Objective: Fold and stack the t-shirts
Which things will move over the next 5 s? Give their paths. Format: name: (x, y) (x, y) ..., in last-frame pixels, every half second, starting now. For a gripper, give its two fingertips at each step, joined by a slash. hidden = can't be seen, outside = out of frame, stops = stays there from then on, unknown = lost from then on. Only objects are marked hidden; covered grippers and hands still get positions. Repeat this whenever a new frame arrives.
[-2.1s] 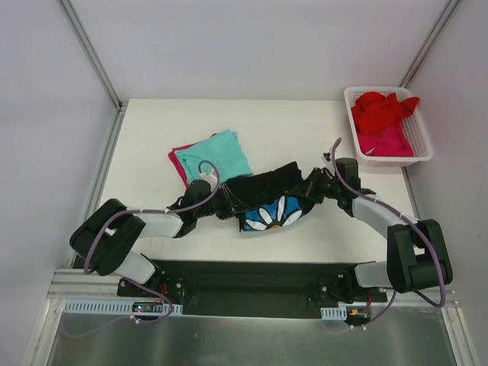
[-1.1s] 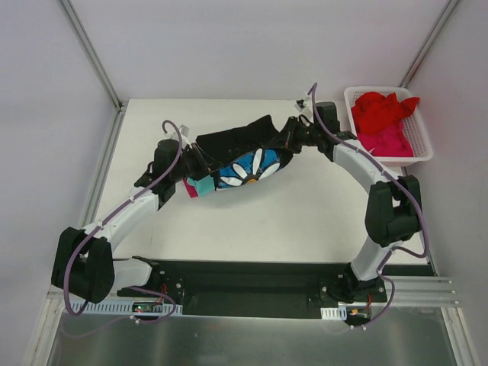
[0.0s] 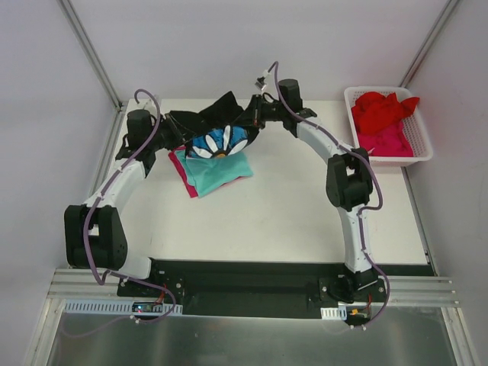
black t-shirt with daisy print: (216, 130) (214, 150) (213, 131) (213, 134) (213, 137) (214, 141) (214, 147) (214, 156) (215, 161) stops
robot's left gripper: (193, 134)/(194, 133) (190, 150)/(192, 149) (191, 130)/(193, 129) (192, 123)/(193, 123) (192, 140)/(193, 139) (188, 127)/(189, 127) (187, 145)/(188, 144) (190, 164)/(191, 163) (193, 172)/(194, 171) (194, 171)/(196, 169) (183, 161)/(198, 151)
robot's right gripper: (232, 126)/(232, 127) (225, 150)/(225, 150) (227, 130)/(227, 130) (233, 123)/(233, 124) (229, 139)/(230, 139) (228, 136)/(228, 136) (228, 141)/(229, 142) (232, 158)/(232, 159) (233, 162)/(233, 162) (232, 161)/(236, 165) (235, 153)/(242, 162)

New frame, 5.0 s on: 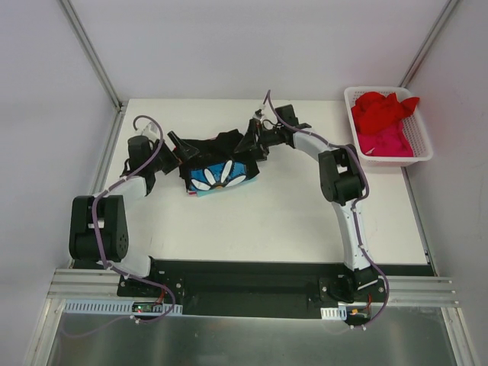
robot's left gripper: (182, 160)/(197, 149) (176, 150)/(193, 140) (202, 152)/(219, 144) (201, 166)/(219, 157) (203, 168)/(219, 159) stops
robot's right gripper: (236, 151)/(243, 160) (239, 125)/(244, 133) (238, 128)/(243, 136) (243, 126)/(247, 135) (237, 133)/(241, 145) (236, 141)/(241, 153) (238, 135)/(246, 143) (232, 129)/(237, 134) (231, 135)/(235, 140) (235, 139)/(235, 139) (244, 130)/(244, 130)

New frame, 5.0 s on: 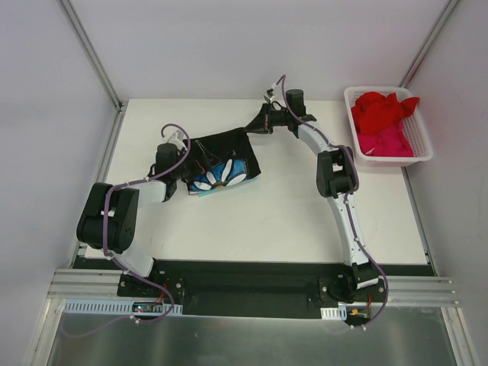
robot's left gripper: (204, 169)/(220, 160) (205, 169)/(221, 160) (202, 168)/(218, 159) (187, 135)/(204, 125) (196, 145)/(210, 133) (203, 139)/(215, 127) (209, 155)/(218, 141) (202, 147)/(210, 133) (194, 138)/(205, 126) (190, 147)/(202, 135) (193, 151)/(205, 140)
robot's right gripper: (244, 130)/(244, 130) (242, 127)/(248, 137) (241, 107)/(246, 113) (239, 148)/(249, 154) (240, 149)/(251, 154) (240, 152)/(252, 158) (241, 155)/(253, 161) (241, 152)/(252, 158) (221, 146)/(229, 151) (212, 134)/(215, 141) (225, 133)/(227, 141)

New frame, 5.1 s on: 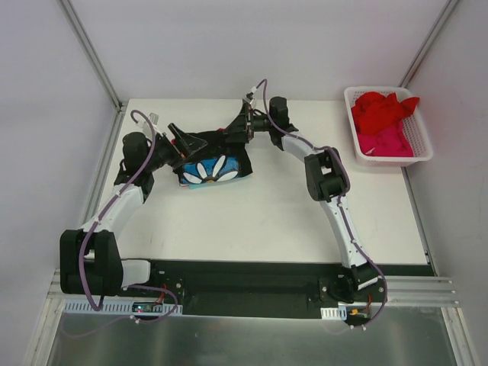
black t-shirt with daisy print: (211, 157) (211, 157) (211, 157) (211, 157) (201, 155) (184, 152) (174, 151) (174, 151) (174, 151) (172, 148) (167, 137)
teal folded t-shirt: (212, 159) (212, 159) (212, 159) (212, 159) (202, 158) (184, 155) (175, 153) (175, 153) (175, 153) (173, 151) (168, 140)
crimson folded t-shirt: (207, 159) (207, 159) (207, 159) (207, 159) (197, 157) (180, 154) (171, 153) (171, 153) (171, 152) (169, 151) hidden
robot's left gripper: (193, 152)/(205, 141) (203, 161)/(218, 152) (216, 166)/(238, 160) (210, 160)/(234, 157) (200, 165)/(223, 159) (175, 160)/(197, 151) (171, 147)/(197, 140) (168, 187)/(193, 179) (166, 189)/(190, 180) (158, 185)/(180, 174) (149, 170)/(170, 157)
robot's right gripper: (224, 132)/(227, 140) (252, 123)/(259, 132) (286, 176)/(309, 180) (296, 177)/(321, 181) (295, 178)/(320, 181) (295, 178)/(320, 182) (295, 180)/(319, 184) (293, 183)/(317, 187) (293, 187)/(317, 190) stops

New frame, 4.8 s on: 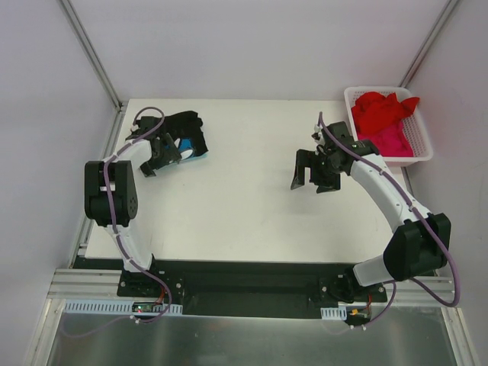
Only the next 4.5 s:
black t-shirt with daisy print: (169, 141) (162, 129) (161, 127) (159, 126) (158, 126) (153, 124) (148, 122) stops
teal folded t-shirt: (171, 144) (162, 132) (162, 130) (160, 129) (159, 128) (154, 127) (149, 125) stops
robot's left gripper: (154, 173)/(176, 162) (137, 164)/(158, 151) (158, 141)/(181, 130) (215, 142)/(236, 136) (208, 130)/(228, 125) (194, 135)/(214, 129) (182, 129)/(201, 123) (187, 127)/(208, 119) (190, 162)/(216, 159) (180, 164)/(206, 162)
robot's right gripper: (293, 187)/(317, 191) (294, 187)/(317, 191) (293, 187)/(316, 191) (294, 188)/(318, 192) (296, 190)/(320, 193) (298, 191)/(322, 194) (300, 193)/(324, 196) (302, 191)/(327, 193) (308, 175)/(334, 177) (316, 175)/(344, 177)

